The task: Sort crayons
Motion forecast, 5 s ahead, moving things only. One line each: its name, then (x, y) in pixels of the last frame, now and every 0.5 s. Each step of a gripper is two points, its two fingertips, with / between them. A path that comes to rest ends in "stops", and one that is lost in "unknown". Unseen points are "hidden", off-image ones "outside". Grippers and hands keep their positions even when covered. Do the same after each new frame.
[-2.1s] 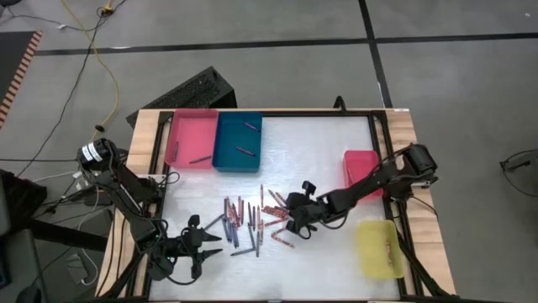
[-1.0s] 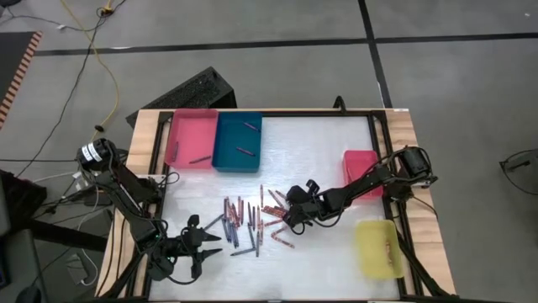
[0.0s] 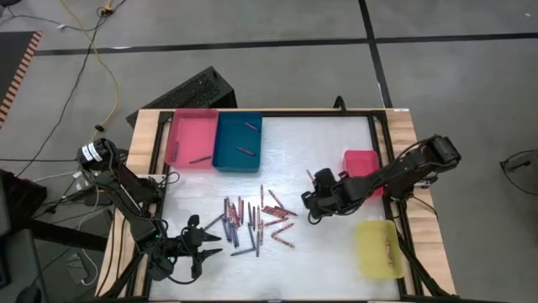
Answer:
red crayon: (313, 179) hidden hidden hidden (370, 183) stops
robot's right gripper: (314, 182)/(315, 182) (337, 173)/(337, 173) (351, 170)/(351, 170) (357, 172)/(358, 172) (358, 174)/(358, 174) (357, 174)/(358, 173) (357, 175)/(360, 174) (350, 168)/(353, 167) (298, 187)/(300, 184) (291, 212)/(292, 209) (291, 218)/(291, 216)

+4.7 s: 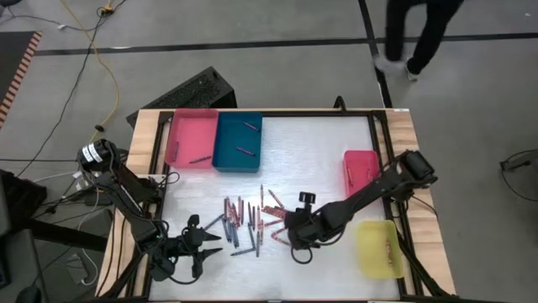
purple crayon: (286, 210) (286, 210) (285, 213) (285, 214) (278, 203) (262, 180) (248, 156) hidden hidden hidden hidden
orange crayon: (274, 212) (274, 212) (272, 220) stops
red crayon: (276, 221) (276, 221) (276, 230) stops
robot's right gripper: (291, 218)/(291, 215) (290, 217)/(290, 214) (292, 218)/(292, 215) (294, 215)/(294, 215) (290, 207)/(290, 207) (265, 180)/(265, 180) (250, 158)/(250, 158) (242, 148)/(242, 148) (243, 152)/(243, 152) stops

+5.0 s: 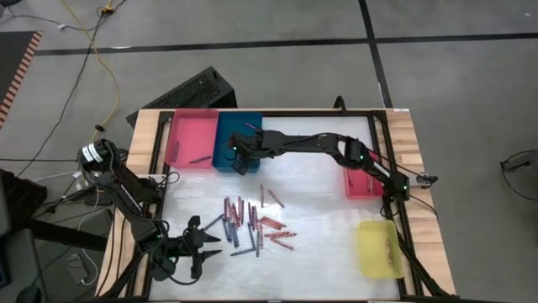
blue crayon: (214, 222) (214, 222) (214, 222) (214, 222) (214, 222) (214, 221) (215, 219) (210, 210) (208, 211) (212, 229) (212, 231)
robot's left gripper: (222, 242)/(222, 251) (220, 234)/(222, 242) (216, 226)/(219, 234) (212, 215)/(215, 223) (210, 219)/(212, 227) (208, 220)/(209, 224) (214, 221)/(214, 221) (210, 215)/(210, 215) (207, 216)/(207, 216) (212, 237)/(212, 237) (214, 233)/(214, 233)
robot's right gripper: (243, 153)/(244, 151) (256, 154)/(257, 151) (282, 167)/(283, 163) (285, 176)/(286, 172) (286, 179)/(287, 175) (280, 181)/(282, 177) (260, 189)/(261, 185) (239, 217)/(240, 213) (233, 216)/(234, 212) (230, 228)/(232, 215) (225, 234)/(227, 218)

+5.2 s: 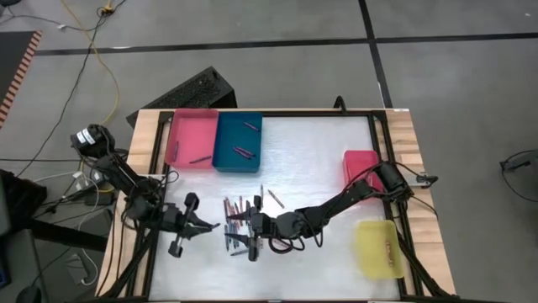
blue crayon: (210, 228) (217, 221) (219, 220) (220, 220) (220, 219) (221, 218) (221, 219) (222, 220) (222, 215) (221, 172) (218, 147)
robot's left gripper: (212, 228)/(212, 228) (217, 222)/(217, 222) (220, 219)/(220, 220) (221, 219)/(220, 220) (221, 220)/(221, 220) (222, 218)/(222, 220) (221, 222)/(221, 224) (221, 225)/(219, 233) (223, 220)/(222, 233) (218, 231)/(215, 243) (217, 230)/(215, 242)
robot's right gripper: (225, 234)/(227, 218) (223, 227)/(225, 211) (222, 223)/(225, 208) (223, 218)/(224, 211) (223, 217)/(223, 216) (223, 215)/(223, 215) (223, 214)/(223, 214) (223, 214)/(223, 214) (222, 211)/(222, 211) (224, 167)/(224, 167) (220, 146)/(220, 146)

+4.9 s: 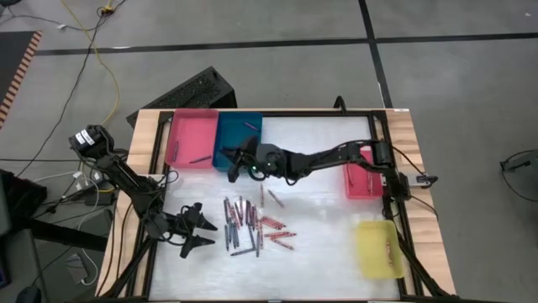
blue crayon: (219, 151) (209, 136) (198, 141) (203, 147) (207, 153) (206, 158) stops
robot's left gripper: (217, 231)/(215, 242) (218, 230)/(215, 242) (215, 235)/(212, 246) (215, 233)/(212, 245) (215, 233)/(212, 245) (215, 233)/(212, 245) (217, 227)/(215, 239) (226, 207)/(229, 219) (218, 204)/(226, 212) (222, 209)/(230, 215) (222, 210)/(226, 213)
robot's right gripper: (221, 149)/(221, 149) (207, 135)/(207, 135) (197, 141)/(197, 141) (203, 145)/(203, 144) (208, 150)/(208, 149) (208, 153)/(210, 150) (227, 133)/(228, 129) (290, 172)/(291, 166) (295, 209)/(296, 204) (291, 215)/(292, 209) (291, 216)/(292, 210)

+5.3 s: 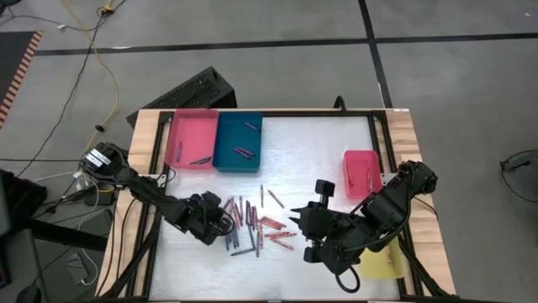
dark purple crayon: (224, 209) (225, 209) (226, 217) (224, 235) (220, 239) (224, 233) (229, 227) (230, 224) (230, 221) (230, 195) (234, 151)
robot's left gripper: (222, 212)/(223, 213) (227, 216)/(227, 216) (226, 217)/(226, 217) (222, 242)/(222, 242) (220, 238)/(220, 239) (227, 230)/(227, 230) (229, 226)/(229, 227) (229, 225)/(229, 226) (232, 224)/(231, 232) (229, 211)/(230, 224) (228, 211)/(229, 223)
robot's right gripper: (291, 216)/(292, 210) (286, 209)/(288, 204) (261, 230)/(263, 226) (239, 241)/(240, 235) (234, 239)/(237, 220) (231, 233)/(233, 214) (228, 226)/(230, 210) (229, 223)/(229, 222) (229, 220)/(229, 220) (228, 194)/(228, 194) (234, 148)/(234, 148)

